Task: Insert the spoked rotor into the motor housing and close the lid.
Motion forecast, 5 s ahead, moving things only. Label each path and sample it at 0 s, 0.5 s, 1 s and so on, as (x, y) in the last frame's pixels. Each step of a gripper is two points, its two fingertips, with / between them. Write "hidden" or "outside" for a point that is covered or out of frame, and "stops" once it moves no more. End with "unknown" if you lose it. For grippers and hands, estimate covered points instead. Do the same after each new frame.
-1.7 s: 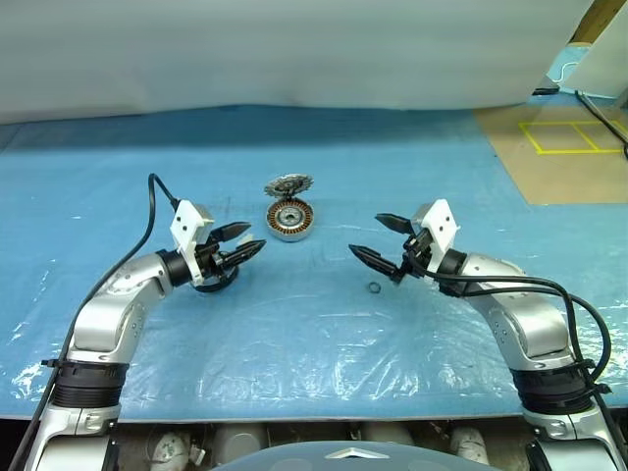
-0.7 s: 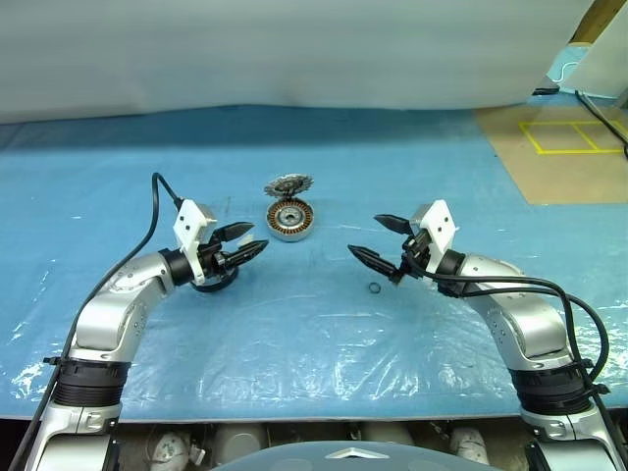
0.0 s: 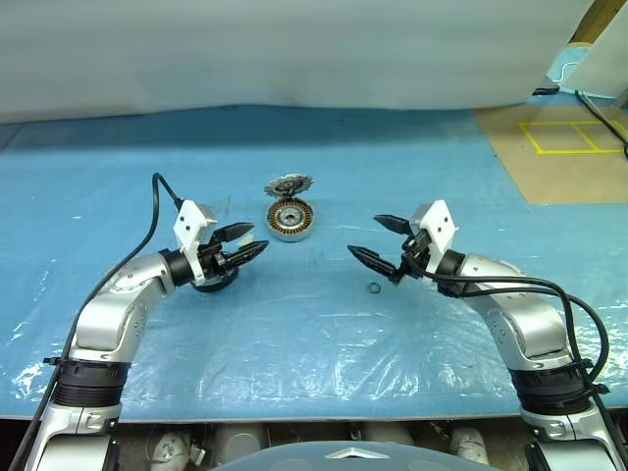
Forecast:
motor housing with lid: (289, 210) (289, 210) (289, 210) (289, 210) (289, 209) (289, 208) (289, 208) (292, 211) (304, 231) (319, 271) (321, 272)
left gripper: (254, 225)/(269, 240) (254, 227)/(269, 243) (253, 229)/(269, 246) (249, 232)/(265, 248) (235, 239)/(252, 253) (221, 245)/(239, 257) (222, 244)/(240, 257) (228, 242)/(246, 256) (236, 245)/(253, 258) (253, 252)/(270, 268) (255, 247)/(271, 264)
right gripper: (373, 217)/(347, 245) (367, 214)/(342, 245) (361, 212)/(338, 245) (344, 205)/(326, 239) (311, 199)/(299, 235) (294, 205)/(283, 243) (297, 214)/(287, 248) (301, 224)/(294, 247) (313, 240)/(311, 256) (321, 278)/(318, 296) (340, 273)/(334, 294)

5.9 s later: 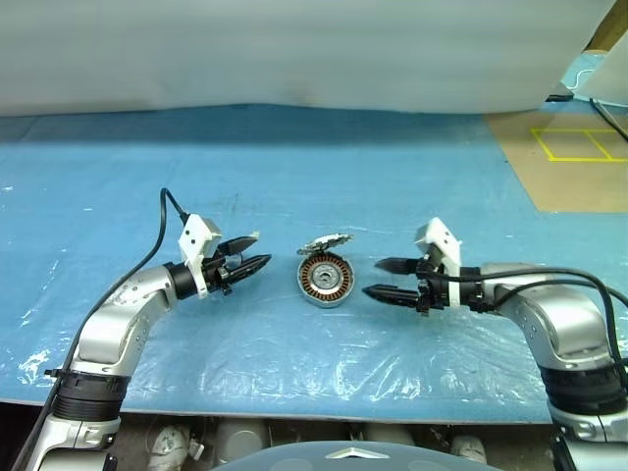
small dark ring: (379, 290) (376, 288) (377, 289) (378, 289) (377, 289) (376, 289) (373, 284) (356, 264) (342, 266) (328, 269) (315, 265)
left gripper: (258, 238)/(272, 256) (275, 256)/(285, 278) (292, 275)/(298, 302) (299, 280)/(303, 309) (298, 276)/(302, 304) (297, 274)/(302, 300) (296, 272)/(301, 299) (296, 270)/(301, 297) (294, 274)/(299, 301) (291, 278)/(298, 304) (289, 282)/(296, 307)
right gripper: (375, 264)/(362, 289) (390, 256)/(371, 275) (385, 270)/(365, 290) (388, 278)/(368, 300) (388, 279)/(370, 299) (384, 281)/(369, 298) (376, 279)/(368, 288) (358, 259)/(352, 270) (344, 261)/(339, 272) (329, 263)/(326, 274) (314, 258)/(312, 270)

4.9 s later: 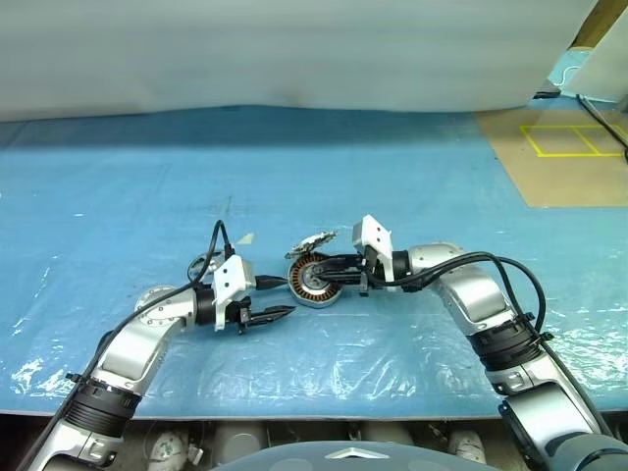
left gripper: (289, 282)/(296, 307) (285, 278)/(293, 304) (280, 274)/(288, 300) (278, 271)/(286, 297) (278, 270)/(286, 295) (279, 269)/(286, 294) (279, 269)/(286, 294) (279, 271)/(286, 296) stops

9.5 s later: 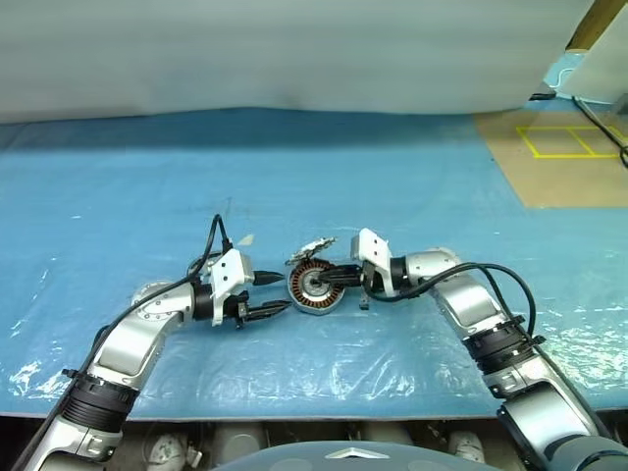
right gripper: (320, 274)/(318, 280) (314, 278)/(312, 285) (312, 279)/(311, 285) (310, 280)/(310, 286) (311, 277)/(311, 284) (314, 278)/(315, 284) (323, 277)/(326, 285) (318, 281)/(321, 288) (310, 277)/(315, 288) (297, 259)/(315, 296) (319, 268)/(323, 301)

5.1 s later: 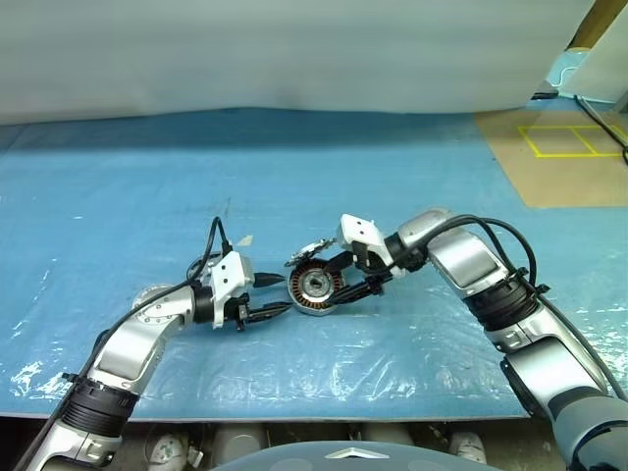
motor housing with lid: (315, 280) (316, 280) (315, 280) (316, 280) (321, 287) (326, 294) (326, 294) (326, 293) (327, 293) (326, 291) (324, 277)
small dark ring: (315, 284) (317, 284) (316, 284) (317, 284) (323, 290) (328, 297) (328, 297) (327, 297) (329, 297) (328, 294) (327, 280)
left gripper: (286, 279)/(292, 304) (284, 279)/(291, 304) (284, 280)/(292, 305) (286, 279)/(293, 304) (287, 277)/(295, 302) (288, 275)/(296, 300) (289, 275)/(297, 300) (292, 277)/(299, 303) (301, 285)/(306, 314) (305, 286)/(309, 316) (299, 272)/(307, 298)
right gripper: (323, 270)/(325, 302) (326, 272)/(322, 300) (322, 276)/(317, 302) (313, 280)/(307, 304) (320, 286)/(316, 303) (327, 292)/(324, 301) (328, 292)/(325, 301) (328, 290)/(325, 299) (327, 289)/(325, 297) (322, 285)/(321, 292) (322, 280)/(321, 287)

